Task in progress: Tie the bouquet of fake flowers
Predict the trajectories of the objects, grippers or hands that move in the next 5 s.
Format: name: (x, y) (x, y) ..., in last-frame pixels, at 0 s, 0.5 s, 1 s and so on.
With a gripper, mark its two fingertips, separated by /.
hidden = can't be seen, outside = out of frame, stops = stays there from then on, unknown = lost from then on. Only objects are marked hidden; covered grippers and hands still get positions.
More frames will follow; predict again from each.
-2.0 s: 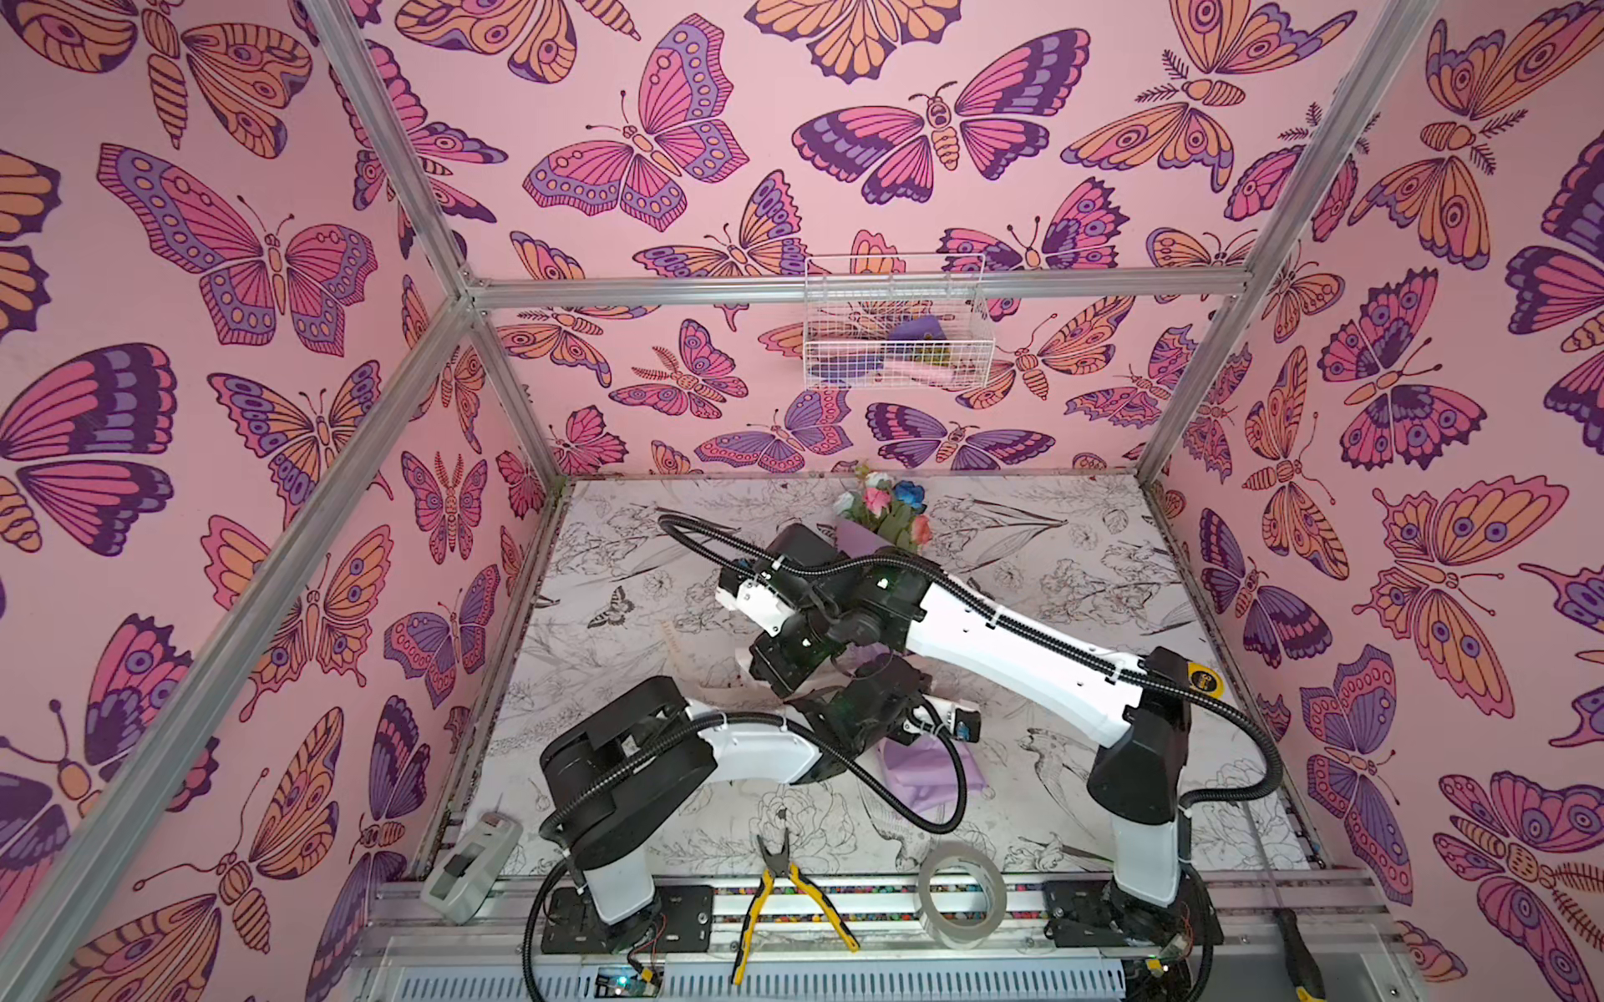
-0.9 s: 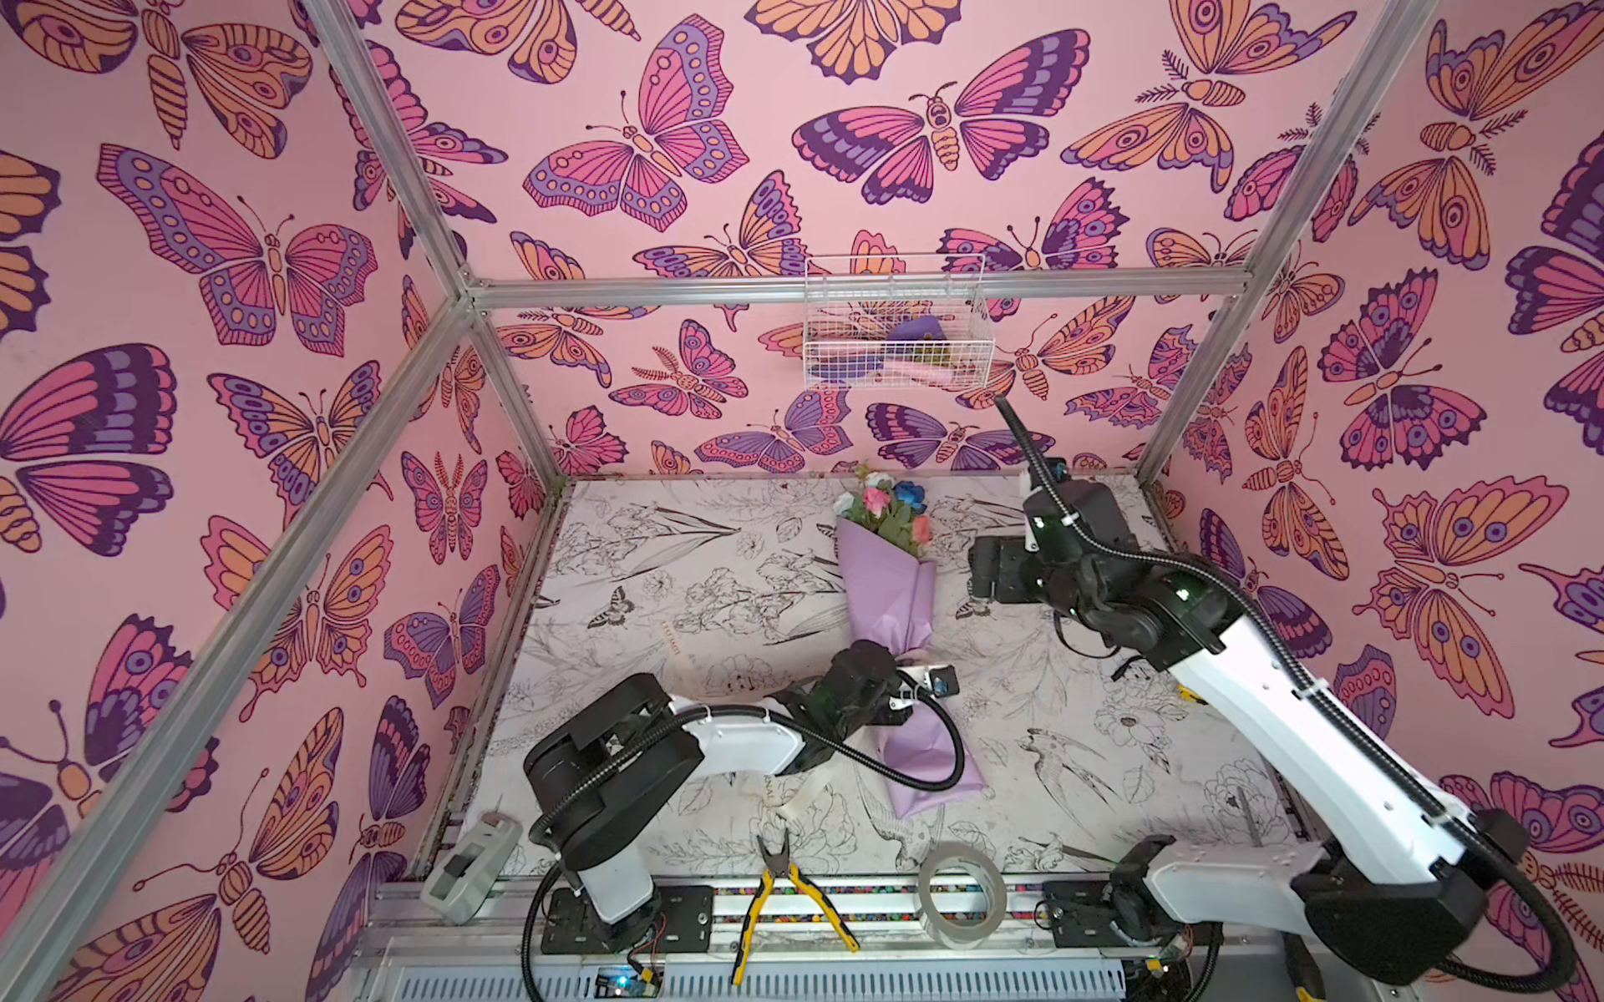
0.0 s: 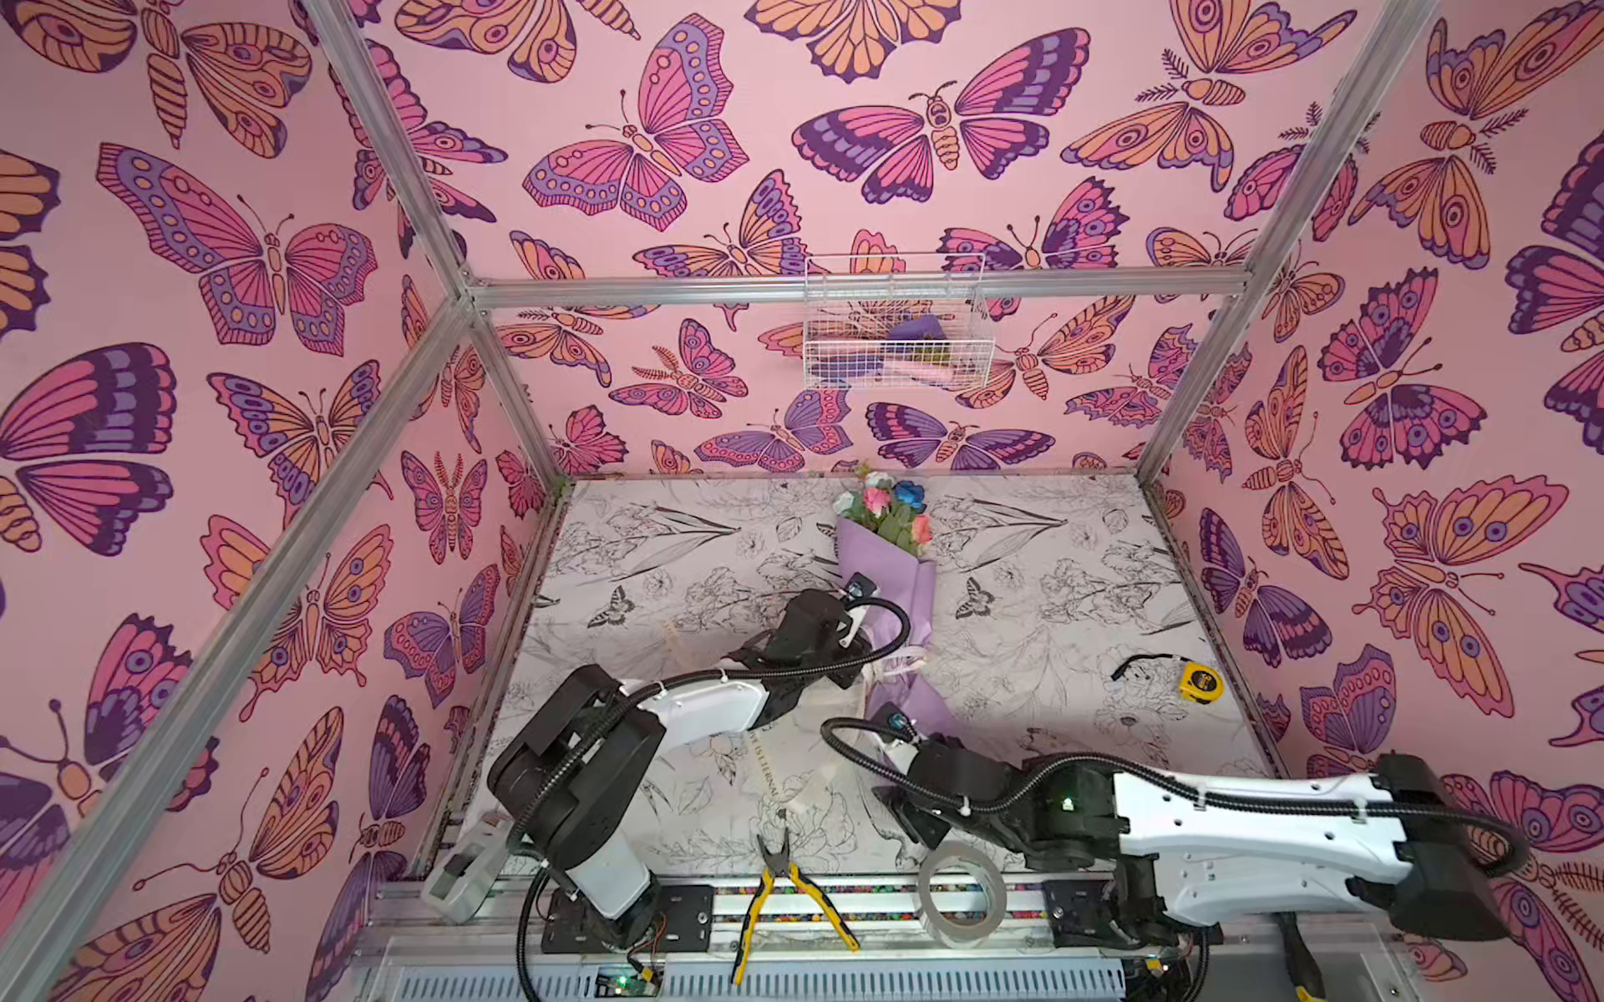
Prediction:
cream ribbon: (807, 704) (809, 702) (812, 699) (823, 693) (837, 685) (856, 679) (877, 674) (881, 683) stops
robot's left gripper: (861, 632)/(862, 633) (859, 641)/(860, 642) (858, 642)/(859, 642) (858, 643)/(859, 643) (855, 643)/(856, 643) (849, 651)/(850, 651) (856, 661)/(857, 661) (858, 698)/(859, 698) (846, 704)/(855, 708) (849, 665)/(881, 684) (889, 649)/(911, 672)
robot's right gripper: (876, 785)/(906, 752) (814, 815)/(829, 780) (796, 819)/(808, 784) (789, 804)/(791, 796) (850, 744)/(851, 744) (944, 665)/(945, 665) (1005, 637)/(1005, 637) (1025, 662)/(1025, 662) (1017, 665)/(1020, 666) (1000, 671)/(1002, 671) (1001, 671)/(1002, 671)

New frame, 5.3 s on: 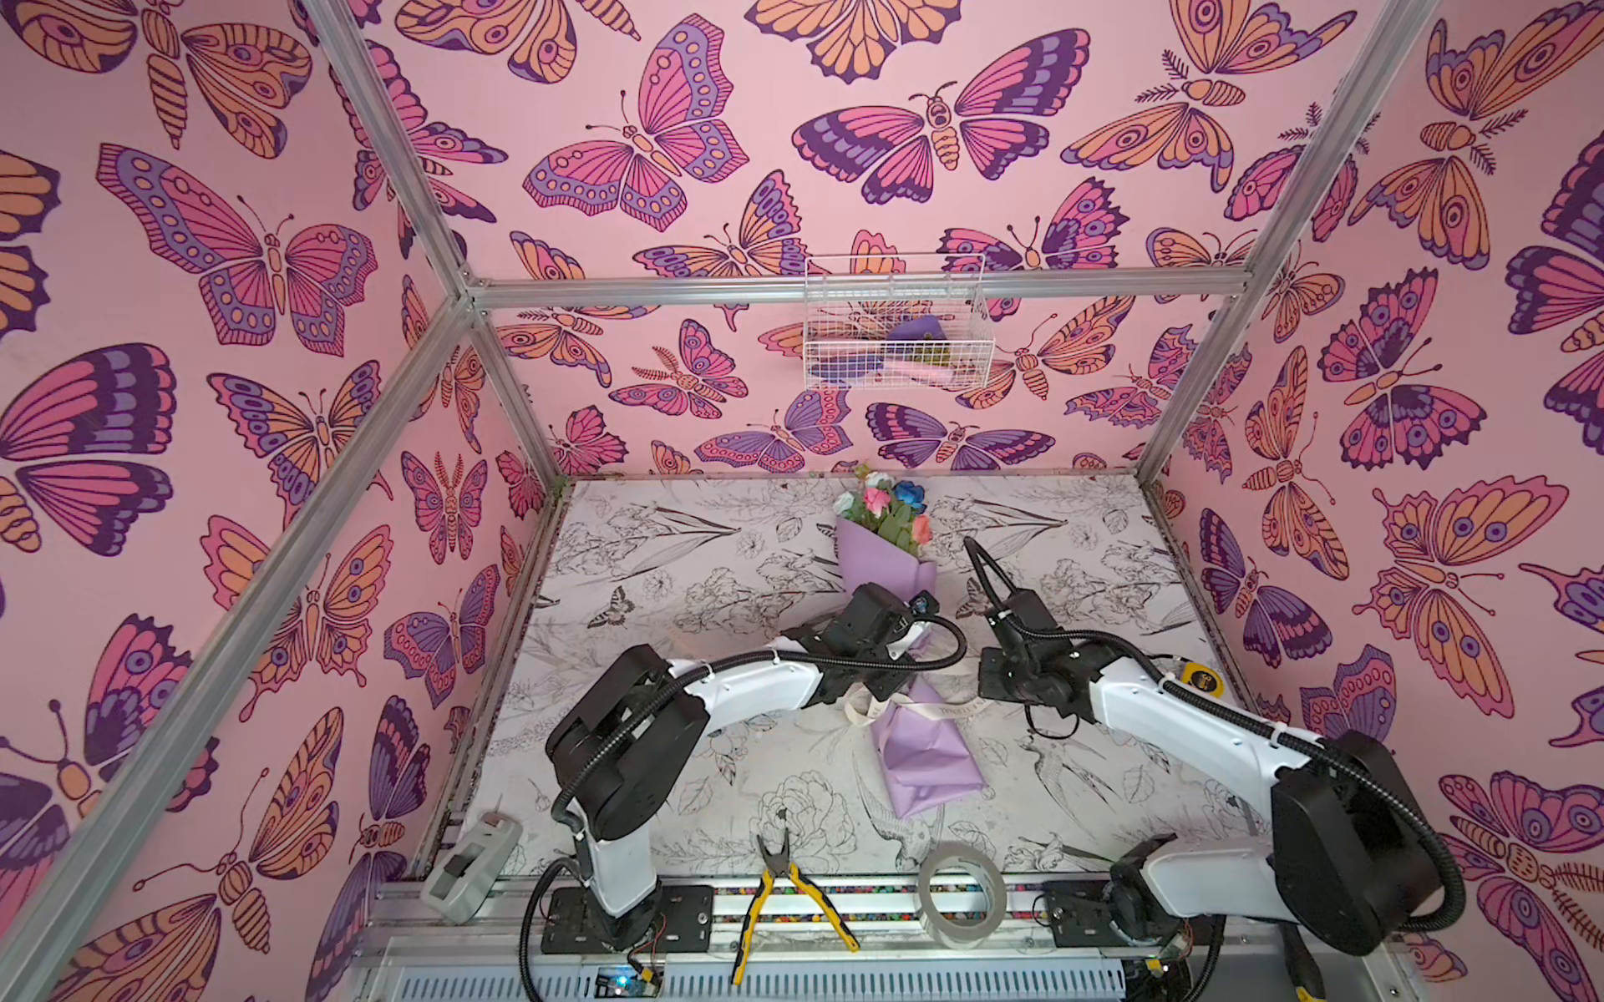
robot's left gripper: (894, 646)/(912, 666) (896, 651)/(909, 669) (898, 660)/(899, 661) (893, 660)/(894, 660) (888, 657)/(889, 657) (883, 655)/(884, 656) (887, 659)/(887, 660) (893, 658)/(893, 659) (894, 654)/(895, 654) (901, 657)/(902, 658) (902, 678)/(902, 679)
robot's right gripper: (998, 672)/(998, 672) (994, 669)/(994, 669) (996, 665)/(996, 665) (1004, 649)/(1020, 652) (950, 690)/(969, 686) (929, 709)/(949, 702) (928, 710)/(942, 705) (924, 692)/(929, 690) (906, 677)/(906, 677) (894, 666)/(894, 666) (897, 651)/(899, 652)

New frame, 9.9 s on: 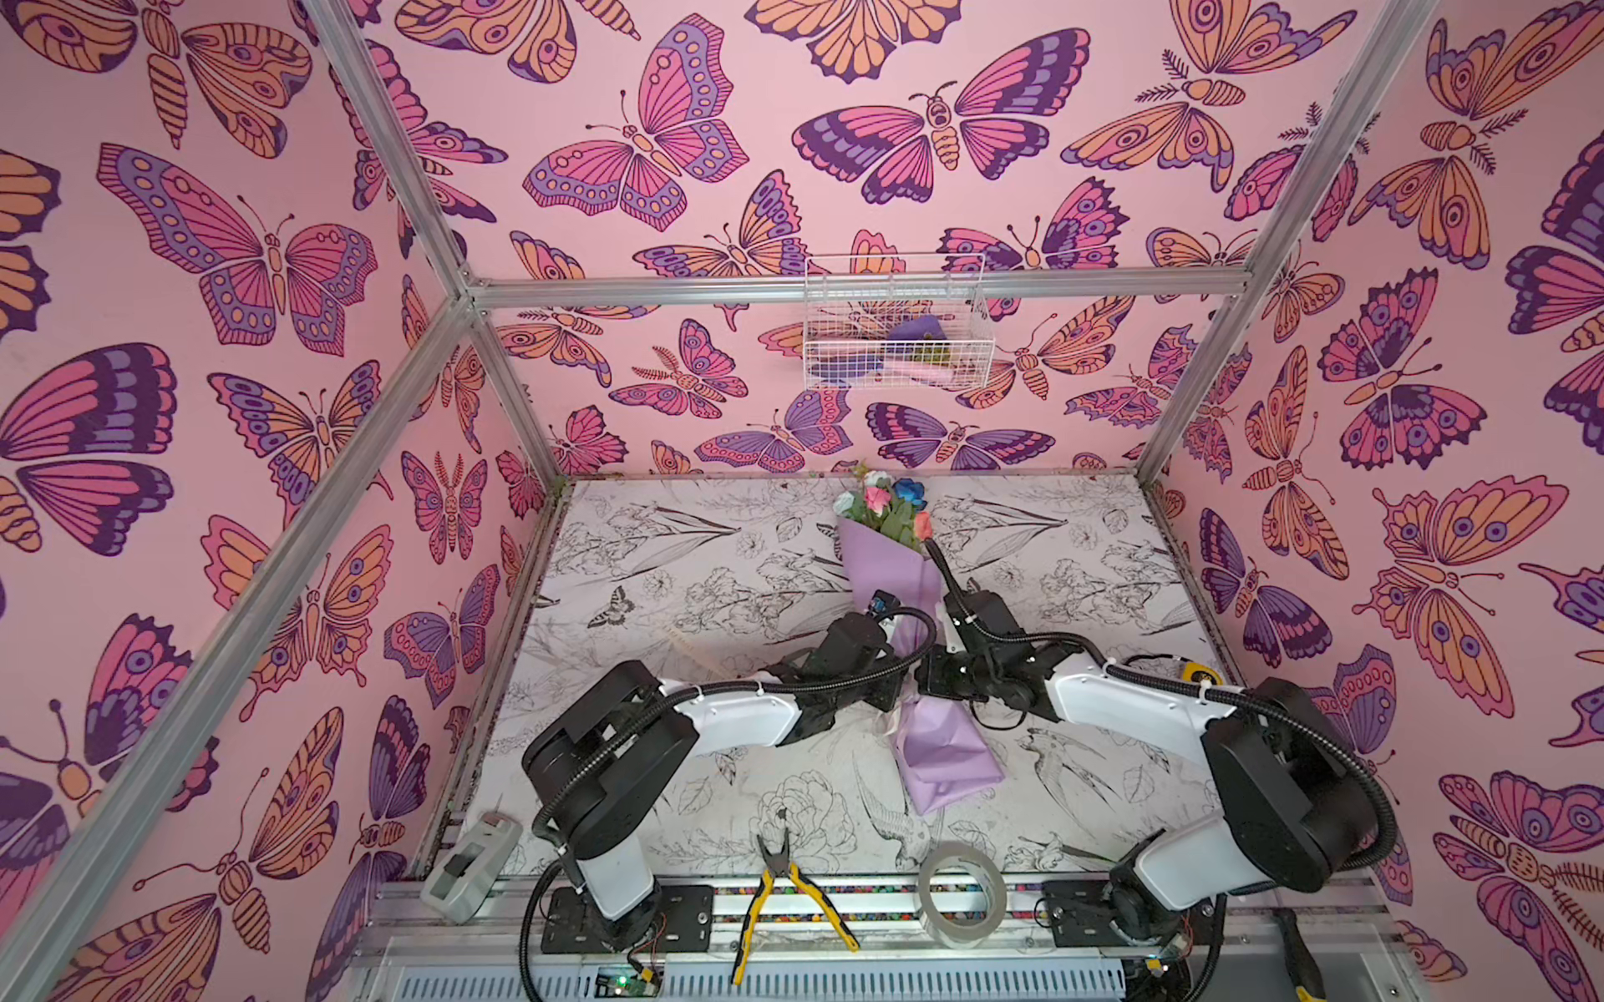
robot's left gripper: (888, 655)/(909, 666) (897, 659)/(898, 659) (901, 641)/(902, 642) (909, 637)/(910, 638) (911, 639)/(912, 640) (910, 638)/(911, 638) (912, 638)/(913, 638) (858, 663)/(880, 663) (885, 709)/(910, 715) (890, 700)/(896, 702) (886, 700)/(887, 700)
robot's right gripper: (917, 672)/(917, 672) (915, 671)/(915, 671) (916, 670)/(921, 671) (922, 651)/(933, 650) (902, 658)/(911, 656) (897, 655)/(915, 652) (902, 652)/(902, 652) (903, 647)/(903, 647) (903, 647)/(903, 647) (905, 650)/(906, 650) (925, 640)/(925, 640)

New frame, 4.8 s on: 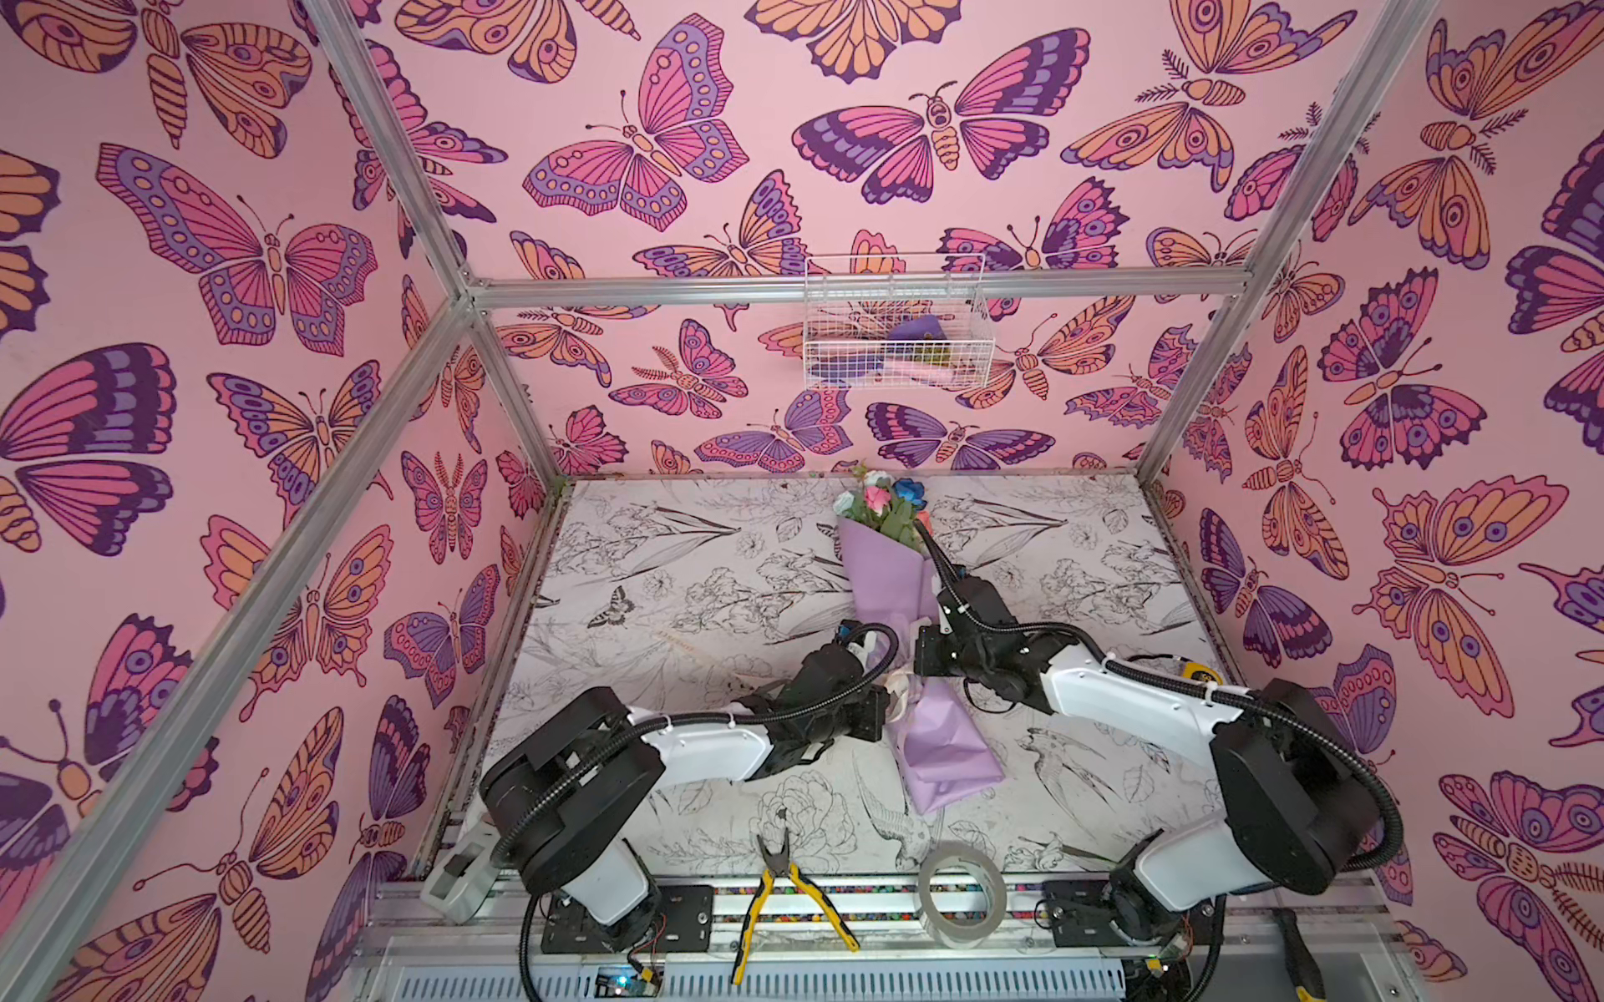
robot's left gripper: (888, 699)/(889, 699) (883, 698)/(884, 698) (881, 695)/(882, 695) (876, 691)/(877, 691) (860, 691)/(861, 692) (848, 693)/(849, 693) (822, 680)/(823, 680) (804, 660)/(824, 659) (706, 627)/(766, 619) (598, 656)/(670, 643) (628, 652)/(692, 652)
robot's right gripper: (919, 641)/(919, 641) (932, 634)/(932, 634) (955, 630)/(955, 630) (966, 626)/(967, 626) (981, 631)/(981, 631) (996, 639)/(996, 639) (985, 637)/(985, 637) (966, 615)/(989, 619) (1024, 585)/(1069, 593) (1059, 613)/(1127, 624) (1072, 610)/(1140, 621)

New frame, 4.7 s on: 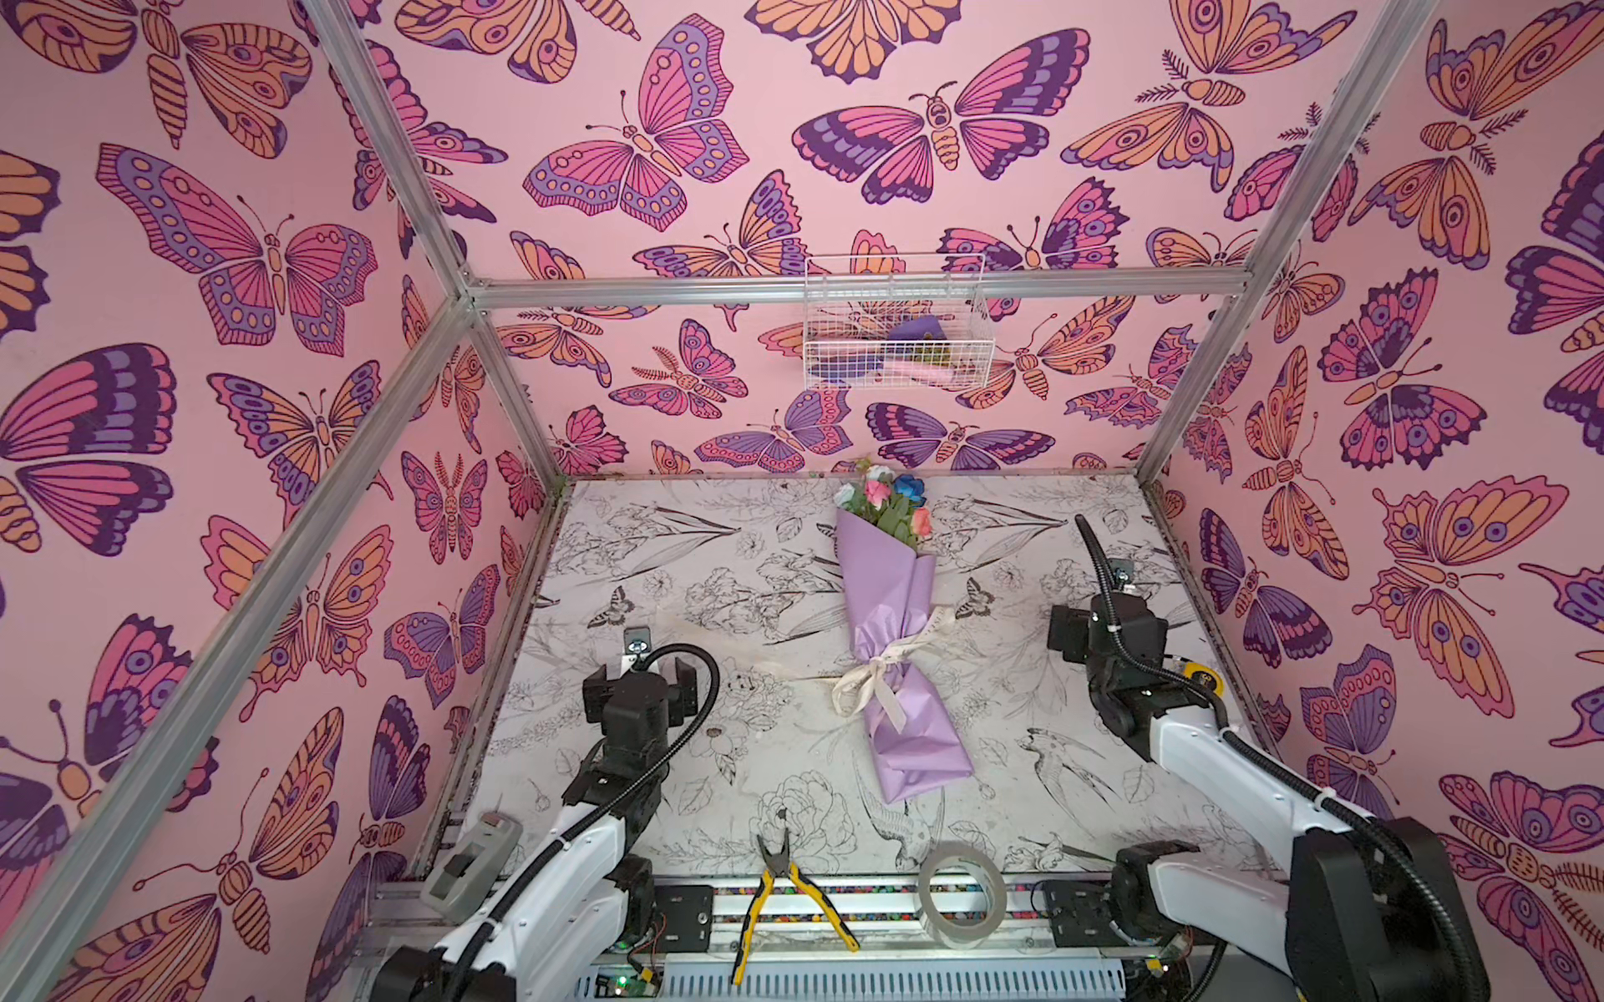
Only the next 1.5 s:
robot's left gripper: (606, 668)/(674, 661) (635, 639)/(697, 641) (633, 608)/(692, 608) (636, 612)/(695, 613)
robot's right gripper: (1070, 607)/(1139, 618) (1069, 604)/(1136, 615) (1043, 612)/(1104, 618) (1047, 608)/(1108, 614)

